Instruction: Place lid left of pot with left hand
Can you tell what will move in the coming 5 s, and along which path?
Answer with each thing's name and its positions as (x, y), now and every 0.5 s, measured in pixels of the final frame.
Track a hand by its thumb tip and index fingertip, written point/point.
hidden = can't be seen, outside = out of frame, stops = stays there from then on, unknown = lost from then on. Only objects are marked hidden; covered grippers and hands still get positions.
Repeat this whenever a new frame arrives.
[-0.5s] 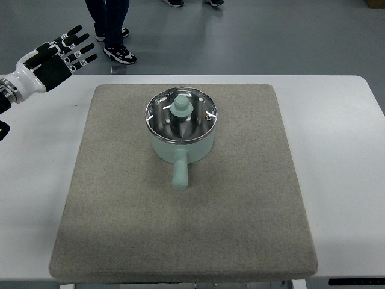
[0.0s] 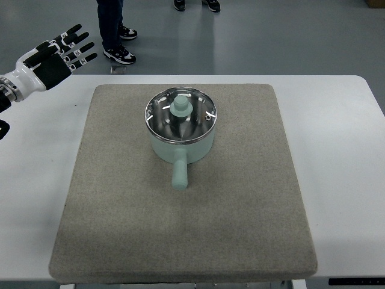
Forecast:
black and white robot hand: (57, 48)/(81, 25) (85, 64)/(107, 32) (114, 80)/(134, 38) (133, 95)/(163, 50) (147, 104)/(187, 66) (159, 113)/(200, 86) (164, 112)/(194, 95) (168, 110)/(189, 100) (173, 112)/(194, 102) (171, 112)/(192, 103) (173, 109)/(189, 103)

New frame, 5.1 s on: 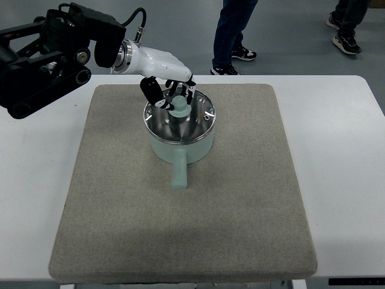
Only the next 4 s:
glass lid with mint knob: (179, 116) (147, 113) (114, 110) (88, 110) (92, 119) (97, 127) (99, 132) stops
black and white robot hand: (174, 108)/(189, 104) (140, 106)/(155, 100) (106, 104)/(121, 97) (80, 103)/(94, 92) (85, 104)/(96, 79) (90, 106)/(98, 66) (85, 86)/(82, 43) (68, 52)/(54, 25) (55, 42)/(48, 23)

